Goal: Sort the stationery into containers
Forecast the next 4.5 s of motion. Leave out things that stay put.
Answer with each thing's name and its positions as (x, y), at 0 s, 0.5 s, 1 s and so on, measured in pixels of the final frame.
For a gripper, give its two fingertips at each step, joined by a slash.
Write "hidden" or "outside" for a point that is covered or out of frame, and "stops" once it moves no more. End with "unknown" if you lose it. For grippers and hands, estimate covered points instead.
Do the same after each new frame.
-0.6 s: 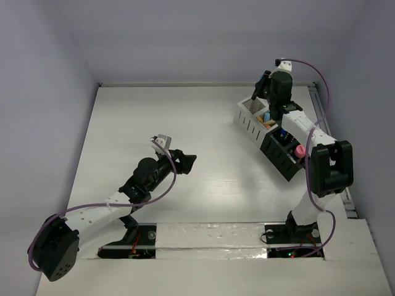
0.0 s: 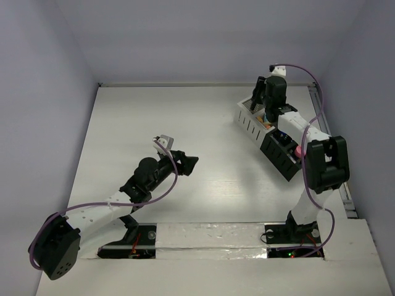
blue-capped marker: (256, 101) (251, 103) (247, 105) stops
left gripper: (199, 157)/(185, 152) (198, 157)/(184, 151) (198, 157)/(184, 151) (198, 158)/(185, 151) (199, 158)/(185, 152) (199, 158)/(185, 152) (199, 158)/(186, 152) (199, 158)/(185, 152) (191, 153)/(176, 146) (170, 139)/(156, 131)
right gripper: (252, 104)/(259, 105) (264, 111)/(272, 115) (274, 118)/(283, 123) (269, 119)/(277, 123) (264, 119)/(272, 123) (262, 120)/(270, 123) (259, 123)/(267, 125) (260, 112)/(269, 118) (265, 109)/(275, 120) (265, 122)/(281, 113)

